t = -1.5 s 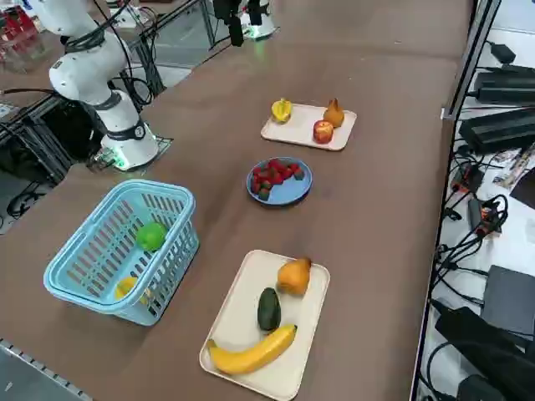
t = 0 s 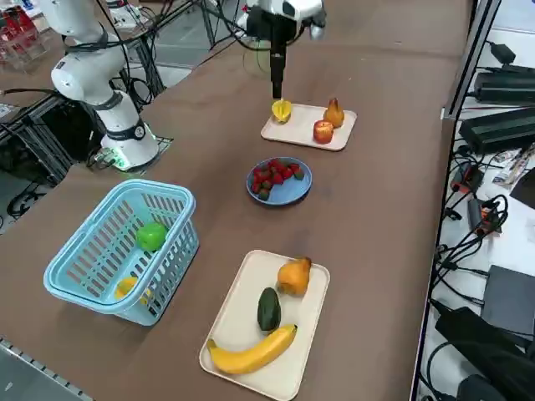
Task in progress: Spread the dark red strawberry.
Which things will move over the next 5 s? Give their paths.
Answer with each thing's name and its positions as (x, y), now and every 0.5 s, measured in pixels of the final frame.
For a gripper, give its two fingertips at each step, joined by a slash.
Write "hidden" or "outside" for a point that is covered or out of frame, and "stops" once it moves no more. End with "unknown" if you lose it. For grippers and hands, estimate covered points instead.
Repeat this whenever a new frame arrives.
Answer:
dark red strawberry: (280, 168) (280, 168) (280, 168) (280, 168) (280, 168) (280, 168) (281, 167) (282, 165) (284, 167) (288, 178) (297, 182)
gripper: (276, 96)/(278, 77) (286, 130)/(277, 111) (289, 153)/(277, 136) (286, 161)/(274, 145) (288, 167)/(276, 152) (287, 172)/(275, 158) (284, 173)/(276, 162) (283, 171)/(278, 165) (289, 167)/(283, 161) (292, 184)/(286, 177) (306, 186)/(299, 179)

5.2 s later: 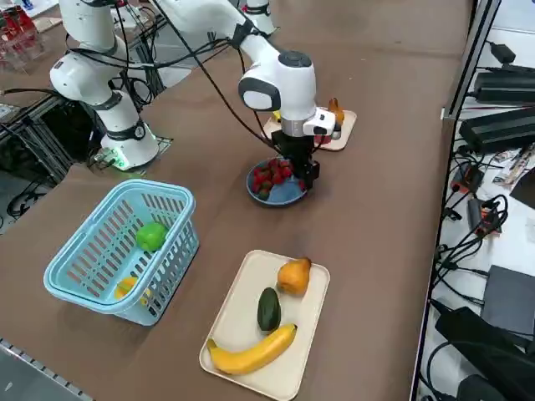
dark red strawberry: (302, 185) (291, 183) (285, 182) stops
gripper: (307, 188)/(298, 178) (306, 187)/(291, 170) (293, 176)/(278, 158) (272, 177)/(259, 160) (267, 180)/(255, 165) (267, 181)/(255, 167) (266, 182)/(256, 168) (265, 183)/(256, 171) (264, 182)/(259, 175) (264, 181)/(259, 174) (275, 174)/(269, 168)

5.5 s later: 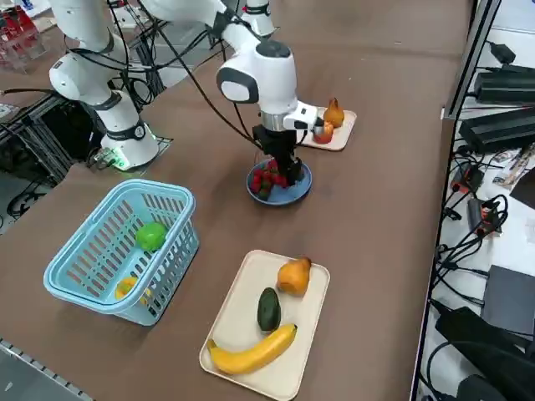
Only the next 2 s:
gripper: (289, 184)/(283, 177) (291, 193)/(282, 182) (299, 183)/(286, 163) (300, 127)/(294, 105) (281, 81)/(291, 61)

